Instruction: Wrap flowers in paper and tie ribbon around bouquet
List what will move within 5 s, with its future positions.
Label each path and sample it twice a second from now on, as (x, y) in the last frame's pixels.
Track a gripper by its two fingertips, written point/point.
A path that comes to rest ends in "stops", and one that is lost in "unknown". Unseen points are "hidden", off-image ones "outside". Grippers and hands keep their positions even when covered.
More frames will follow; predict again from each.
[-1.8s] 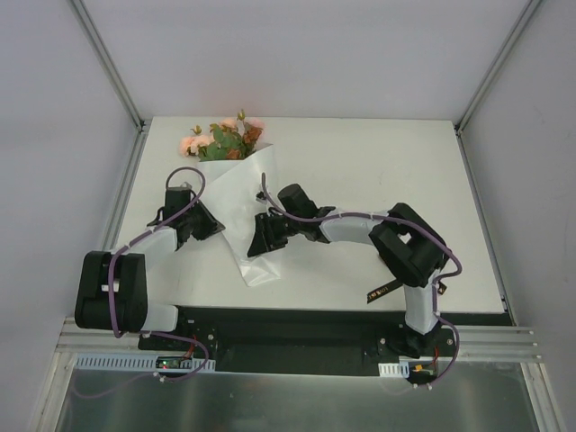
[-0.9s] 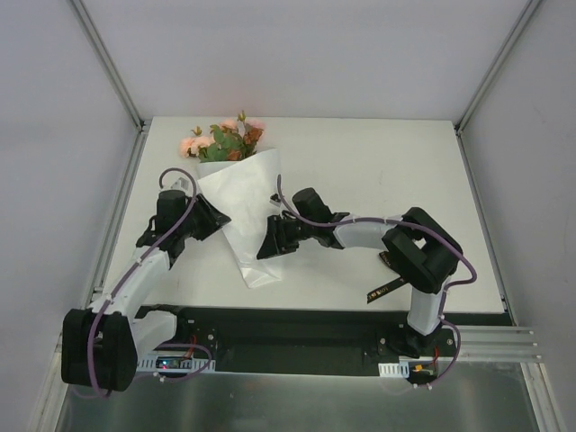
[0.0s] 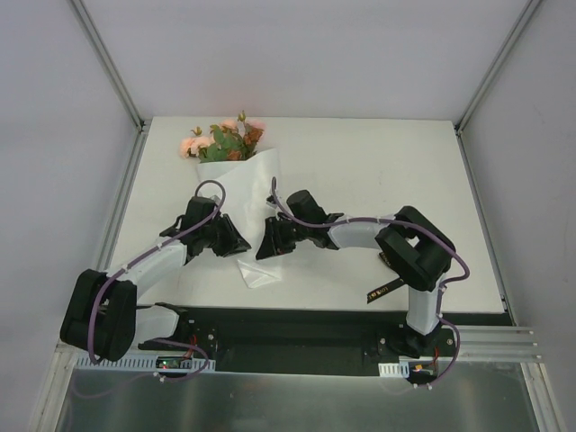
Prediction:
flower bouquet in white paper: (241, 191) (241, 191) (241, 191) (241, 191) (241, 191) (240, 192) (240, 192) (240, 192) (240, 192) (250, 186) (272, 168)
robot's left gripper: (247, 248)/(250, 246) (245, 253)/(252, 249) (250, 267)/(250, 267) (251, 265)/(251, 265) (251, 264)/(251, 264) (250, 265)/(250, 265) (247, 244)/(255, 238) (230, 215)/(238, 208) (217, 226)/(232, 212) (235, 233)/(244, 221) (299, 196)/(305, 187)
robot's right gripper: (256, 258)/(260, 257) (260, 264)/(263, 264) (269, 243)/(270, 243) (274, 213)/(274, 214) (273, 186)/(274, 187) (273, 163)/(274, 164) (288, 156)/(292, 158) (275, 214)/(285, 214) (306, 262)/(319, 259) (375, 232)/(395, 242) (393, 245)/(415, 260)

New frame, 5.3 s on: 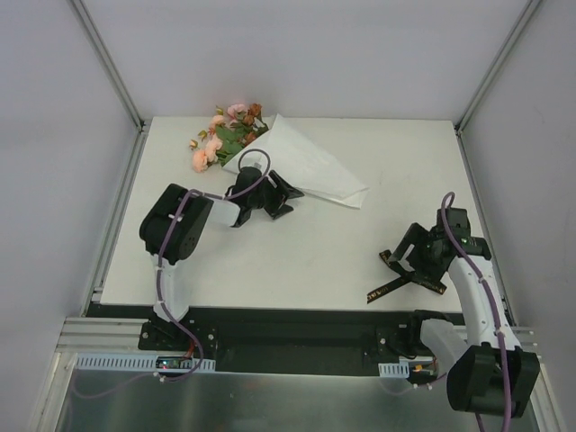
black ribbon with gold lettering: (415, 274) (415, 274) (366, 265) (311, 253) (272, 245) (272, 245) (272, 245) (276, 241) (300, 237) (310, 237) (311, 238)
robot's left gripper: (294, 207)/(303, 195) (280, 218)/(293, 212) (254, 232)/(270, 229) (196, 214)/(218, 209) (213, 246)/(236, 231) (215, 253)/(234, 239) (220, 244)/(243, 232) (225, 237)/(247, 218) (221, 244)/(243, 226) (231, 248)/(252, 228) (241, 244)/(250, 221)
robot's right gripper: (390, 259)/(412, 276) (376, 279)/(396, 296) (374, 286)/(374, 286) (257, 236)/(283, 242) (291, 243)/(312, 240) (272, 253)/(278, 249) (281, 247)/(281, 247) (317, 221)/(317, 221) (409, 199)/(409, 199) (413, 203)/(413, 203) (404, 213)/(404, 213)

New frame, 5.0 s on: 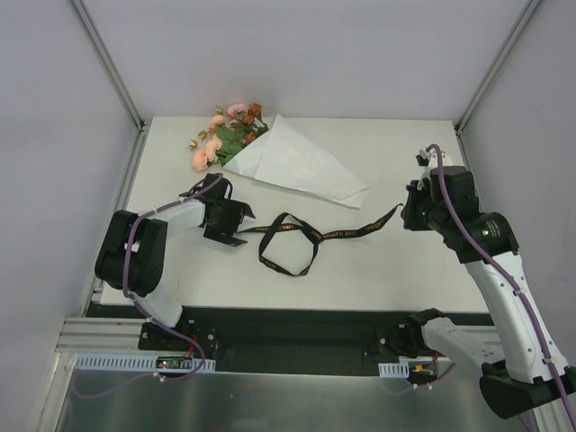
black ribbon with gold lettering: (311, 238) (302, 233) (301, 237) (302, 239) (305, 231) (304, 220) stops
robot's left gripper: (242, 242)/(250, 220) (221, 225)/(222, 224) (129, 202)/(130, 201) (115, 209)/(116, 208) (114, 191)/(114, 190) (109, 183)/(117, 170) (181, 191)/(201, 166) (277, 206)/(290, 183) (282, 190)/(289, 166) (287, 177)/(289, 165) (286, 175)/(287, 174)
robot's right gripper: (404, 213)/(404, 213) (433, 210)/(433, 210) (476, 222)/(476, 222) (492, 215)/(492, 215) (509, 183)/(509, 183) (508, 176)/(513, 179) (440, 159)/(468, 173) (376, 193)/(400, 204) (379, 189)/(404, 199) (378, 192)/(402, 203) (375, 210)/(396, 221)

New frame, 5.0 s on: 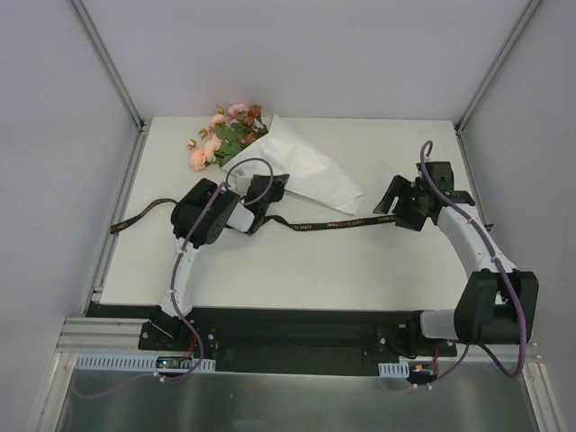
flower bouquet in white paper: (278, 158) (282, 170) (288, 184) (292, 196) stops
black ribbon with gold lettering: (301, 223) (301, 223) (301, 223) (301, 223) (301, 223) (301, 223) (301, 223) (302, 223) (300, 224) (287, 226) (277, 225)
robot's left gripper: (286, 175)/(286, 174) (281, 174)/(281, 173) (283, 200)/(284, 199) (282, 206)/(283, 206) (268, 217)/(277, 210) (186, 215)/(205, 199) (182, 217)/(194, 206) (184, 216)/(187, 213) (200, 204)/(201, 203) (212, 221)/(213, 221) (214, 229)/(214, 228)
robot's right gripper: (375, 211)/(396, 222) (373, 216)/(386, 228) (381, 215)/(393, 227) (383, 213)/(396, 225) (394, 202)/(416, 220) (429, 203)/(451, 223) (436, 206)/(453, 226) (434, 208)/(447, 224) (433, 211)/(433, 211) (391, 196)/(391, 196) (260, 193)/(260, 193)

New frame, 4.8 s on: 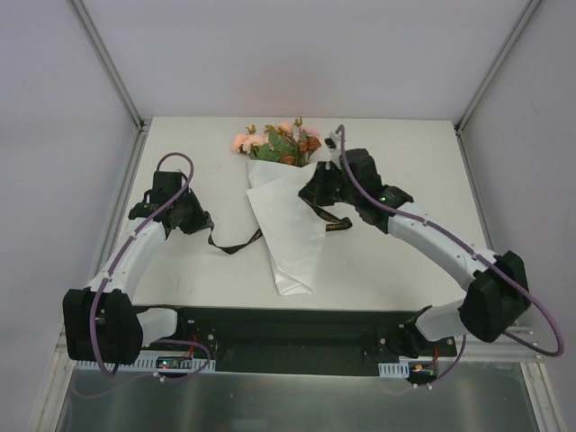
black ribbon with gold lettering: (279, 227) (274, 222) (269, 218) (265, 215) (265, 216) (267, 217) (268, 221) stops
robot's left gripper: (212, 223)/(213, 223) (217, 236)/(218, 235) (236, 221)/(237, 221) (297, 178)/(297, 178) (300, 189)/(300, 189) (302, 199)/(303, 199) (307, 227)/(312, 226) (288, 208)/(297, 206) (232, 224)/(246, 214) (223, 238)/(235, 221) (223, 229)/(233, 216)
robot's right gripper: (300, 193)/(300, 193) (226, 211)/(226, 211) (254, 209)/(267, 207) (304, 219)/(315, 209) (302, 224)/(309, 215) (307, 216)/(307, 216) (313, 209)/(313, 209) (316, 208)/(316, 208) (305, 196)/(306, 195) (305, 204)/(320, 198) (302, 222)/(316, 217)

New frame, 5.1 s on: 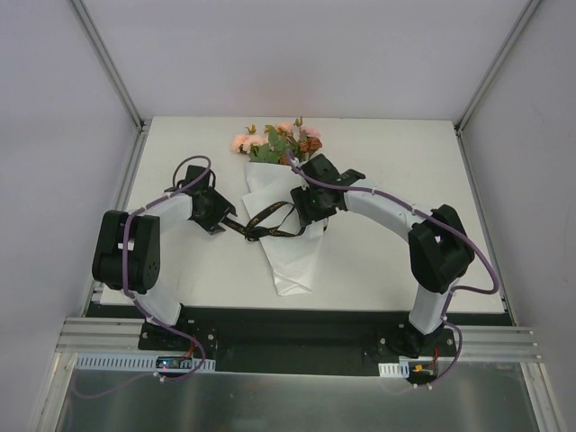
black ribbon with gold lettering: (268, 223) (269, 223) (269, 223) (279, 228) (282, 224) (287, 223) (291, 221) (289, 221) (282, 219) (285, 224) (286, 228)
robot's left gripper: (223, 229)/(234, 216) (225, 229)/(235, 219) (232, 227)/(232, 226) (227, 234)/(228, 233) (232, 226)/(233, 225) (231, 223)/(232, 223) (224, 217)/(224, 217) (214, 219)/(214, 218) (213, 221)/(214, 220) (212, 227)/(212, 226) (207, 227)/(208, 226)
robot's right gripper: (302, 224)/(316, 218) (300, 219)/(314, 214) (301, 220)/(311, 216) (313, 229)/(313, 229) (301, 215)/(301, 215) (320, 203)/(320, 203) (345, 210)/(345, 210) (349, 196)/(349, 196) (319, 181)/(319, 181) (358, 194)/(358, 194) (349, 218)/(349, 218)

